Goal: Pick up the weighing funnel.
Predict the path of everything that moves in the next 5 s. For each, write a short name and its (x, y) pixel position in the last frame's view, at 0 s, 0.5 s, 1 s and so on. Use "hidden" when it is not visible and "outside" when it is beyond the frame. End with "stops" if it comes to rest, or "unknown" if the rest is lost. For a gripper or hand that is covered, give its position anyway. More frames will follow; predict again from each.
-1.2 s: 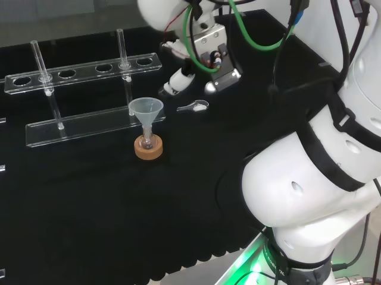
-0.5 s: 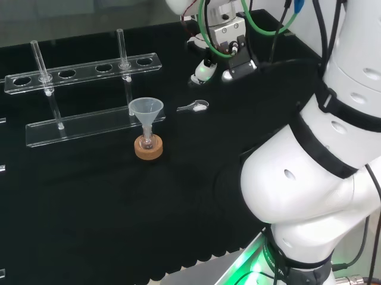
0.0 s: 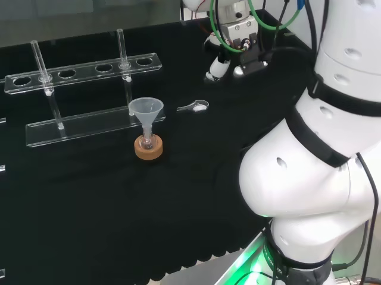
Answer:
robot's hand: (213, 66) (205, 84) (200, 96) (200, 99) (201, 101) (200, 107) (199, 107) (200, 107) (201, 108) (204, 109) (207, 104)

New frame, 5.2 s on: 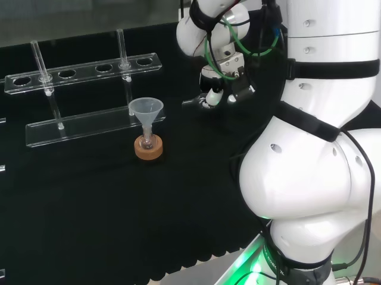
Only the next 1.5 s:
clear glass weighing funnel with white powder: (199, 100) (202, 94) (205, 86) (207, 80)
robot's hand: (208, 101) (212, 96) (216, 89) unknown

